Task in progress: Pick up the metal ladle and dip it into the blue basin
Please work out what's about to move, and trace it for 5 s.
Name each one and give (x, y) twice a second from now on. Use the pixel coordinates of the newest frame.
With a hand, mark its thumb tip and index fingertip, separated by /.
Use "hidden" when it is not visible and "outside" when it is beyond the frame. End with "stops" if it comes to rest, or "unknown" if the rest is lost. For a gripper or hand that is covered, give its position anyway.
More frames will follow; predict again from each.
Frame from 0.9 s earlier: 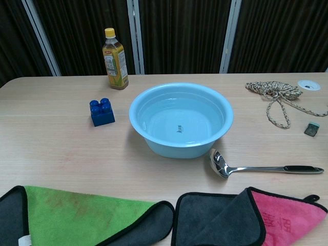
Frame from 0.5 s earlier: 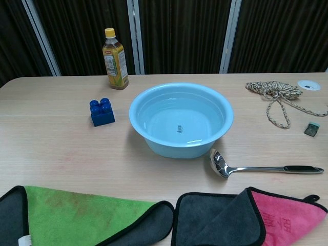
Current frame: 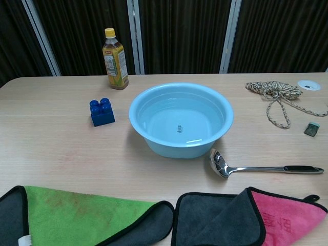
metal ladle with black handle: (262, 168) (262, 168) (262, 168) (262, 168) (262, 168) (262, 168) (262, 168) (264, 169) (264, 170) (271, 164) (285, 153)
robot hand with orange fingertips: outside (327, 161)/(320, 139) (320, 165)/(303, 144) (301, 171)/(283, 151) (280, 177)/(265, 158) (276, 176)/(262, 158) (273, 175)/(262, 161) (270, 173)/(268, 169) (277, 171)/(276, 166) (290, 161)/(289, 156) (309, 150)/(307, 145)

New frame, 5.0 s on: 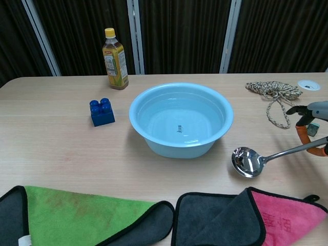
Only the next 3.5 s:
metal ladle with black handle: (285, 153) (301, 136) (305, 114) (292, 100) (256, 96) (234, 103) (211, 118) (204, 116)
robot hand with orange fingertips: (309, 150)/(307, 145) (327, 132)/(327, 128) (327, 106)/(327, 101) (322, 93)/(320, 85) (277, 92)/(274, 85) (243, 104)/(240, 97) (222, 120)/(219, 114) (216, 115)/(213, 109)

